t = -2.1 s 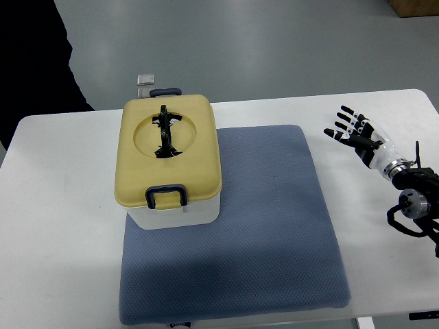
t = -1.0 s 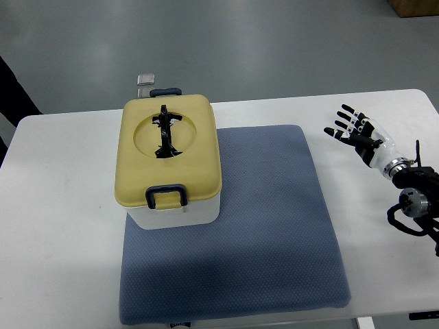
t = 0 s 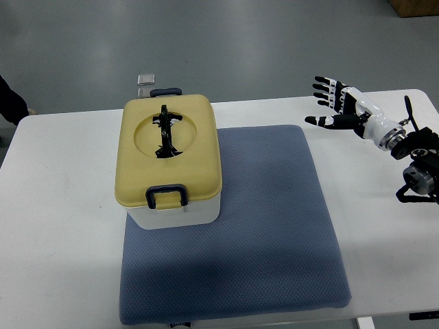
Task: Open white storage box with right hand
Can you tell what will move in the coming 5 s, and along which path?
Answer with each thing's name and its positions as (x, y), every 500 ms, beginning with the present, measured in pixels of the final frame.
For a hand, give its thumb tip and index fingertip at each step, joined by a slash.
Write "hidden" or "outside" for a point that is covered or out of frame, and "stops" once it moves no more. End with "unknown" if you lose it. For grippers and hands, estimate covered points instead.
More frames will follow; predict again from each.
right robot hand: (305, 120)/(318, 102) (269, 106)/(251, 48) (220, 120)/(173, 70) (189, 133)/(130, 97) (181, 135)/(119, 107) (177, 137)/(119, 115) (174, 131)/(124, 116) (172, 131)/(126, 121) (172, 131)/(139, 129) (171, 130)/(152, 134) (168, 126)/(148, 129)

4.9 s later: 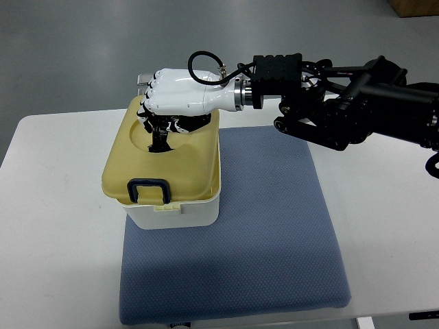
yellow box lid with black handle: (162, 147) (157, 141) (147, 128) (175, 115) (228, 107) (275, 107) (290, 134) (298, 148) (294, 160) (290, 166) (290, 167)
right robot hand: (169, 128)/(150, 132) (164, 117)/(144, 118) (158, 98)/(137, 95) (188, 84)/(167, 80) (242, 78)/(223, 74) (289, 82)/(273, 76) (309, 110)/(292, 104) (317, 126)/(300, 120) (315, 142)/(298, 137) (307, 157)/(288, 145) (306, 165)/(282, 143)

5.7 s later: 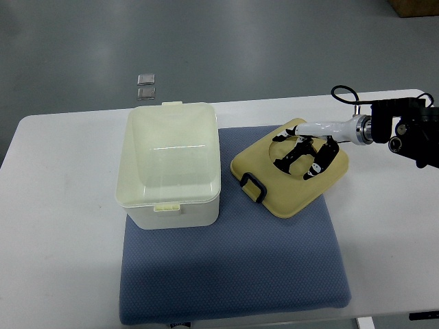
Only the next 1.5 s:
right robot hand: (305, 178)/(273, 139) (316, 155)/(289, 126) (327, 132)/(305, 113) (338, 110)/(321, 99)

